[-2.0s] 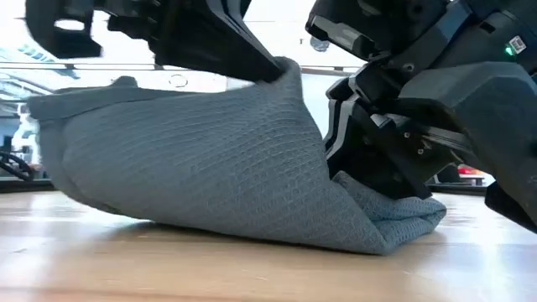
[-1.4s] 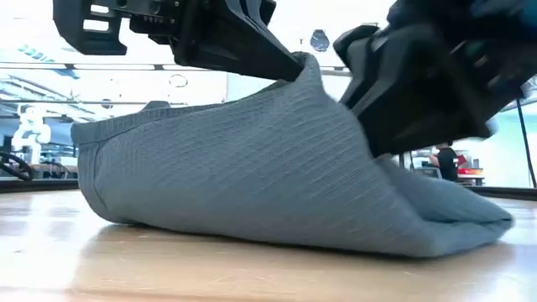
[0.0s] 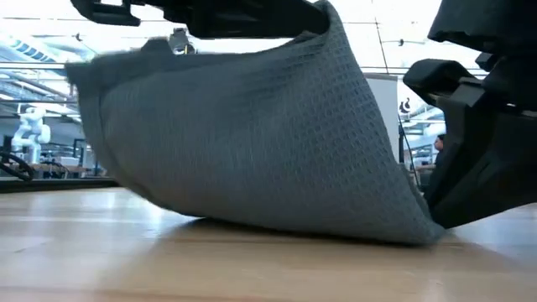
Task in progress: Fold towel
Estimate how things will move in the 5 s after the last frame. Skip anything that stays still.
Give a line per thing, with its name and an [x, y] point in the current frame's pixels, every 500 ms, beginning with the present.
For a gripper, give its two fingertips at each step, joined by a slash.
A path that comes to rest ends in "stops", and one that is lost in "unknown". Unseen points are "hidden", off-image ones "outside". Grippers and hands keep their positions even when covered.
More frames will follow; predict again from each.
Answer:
gray waffle-weave towel: [260, 144] [281, 164] [296, 174] [305, 182] [310, 190] [311, 195] [313, 195] [316, 194] [328, 194] [345, 196] [351, 195]
robot's left gripper: [326, 26]/[325, 26] [363, 84]/[362, 84] [395, 117]/[395, 117] [404, 174]/[404, 174] [407, 176]/[407, 177] [407, 176]/[407, 177] [414, 150]/[414, 150] [388, 78]/[387, 81] [301, 136]/[287, 143] [286, 184]/[281, 190] [289, 169]/[283, 173]
robot's right gripper: [436, 229]/[428, 222] [417, 223]/[411, 216] [415, 222]/[408, 215] [417, 223]/[410, 216] [454, 134]/[428, 122] [383, 153]/[372, 140] [398, 204]/[387, 186] [409, 210]/[398, 193] [410, 210]/[399, 193] [411, 212]/[399, 194] [435, 146]/[415, 132]

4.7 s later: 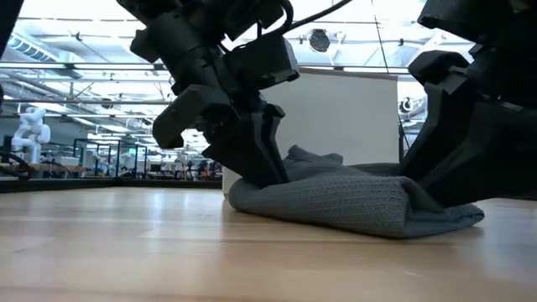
gray waffle-weave towel: [351, 197] [352, 193] [351, 189] [346, 186] [337, 181] [346, 160] [360, 132] [373, 130] [387, 150] stops
robot's left gripper: [287, 189]/[281, 193] [286, 165]/[278, 169] [290, 163]/[280, 171] [306, 192]/[298, 203] [296, 190]/[277, 215] [288, 183]/[260, 221] [294, 146]/[284, 181] [291, 164]/[290, 174] [290, 167]/[290, 169] [290, 167]/[290, 168] [295, 170]/[295, 171]
robot's right gripper: [412, 211]/[400, 194] [511, 111]/[454, 90] [455, 232]/[400, 174] [388, 217]/[377, 202] [386, 181]/[386, 181] [396, 125]/[396, 125] [392, 73]/[392, 73] [408, 65]/[408, 66] [523, 29]/[459, 49] [472, 51]/[400, 60] [397, 93]/[363, 82]

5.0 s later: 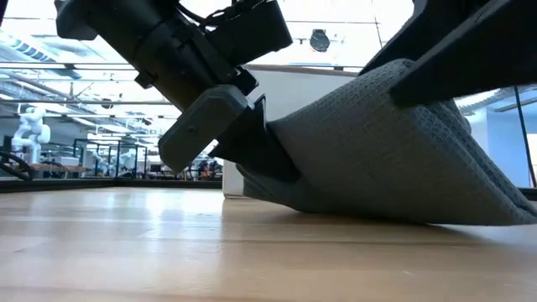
gray waffle-weave towel: [388, 153] [388, 154] [383, 88] [367, 20] [356, 22] [343, 47] [331, 72] hidden hidden hidden hidden
robot's left gripper: [295, 170]/[295, 171] [294, 171]/[294, 173] [319, 93]/[319, 94] outside [324, 10]/[324, 11] [318, 47]/[318, 47] [306, 69]/[306, 70] [272, 101]/[271, 101] [265, 107]/[264, 108] [262, 109]/[258, 110] [258, 106]/[252, 107]
robot's right gripper: [397, 93]/[363, 82] [385, 131]/[378, 120] [396, 99]/[395, 98] [383, 3]/[382, 3] outside [346, 2]/[346, 1] [327, 26]/[327, 26] [309, 74]/[309, 74] [312, 104]/[311, 104] [323, 112]/[318, 110] [329, 84]/[321, 83]

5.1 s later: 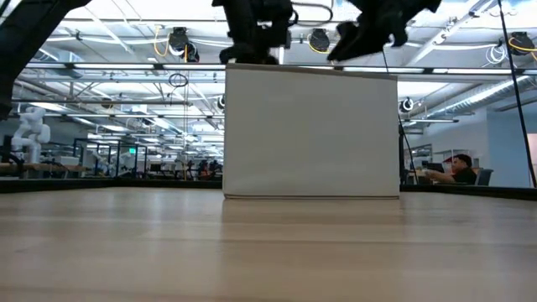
robot's left gripper: [262, 99]/[257, 100] [272, 41]/[270, 39] outside outside outside [148, 39]/[138, 29] [153, 80]/[143, 71] [153, 108]/[144, 100] stops
robot's right gripper: [332, 67]/[324, 66] outside outside outside outside outside [441, 30]/[422, 45] [436, 53]/[419, 66] [436, 59]/[419, 73] stops

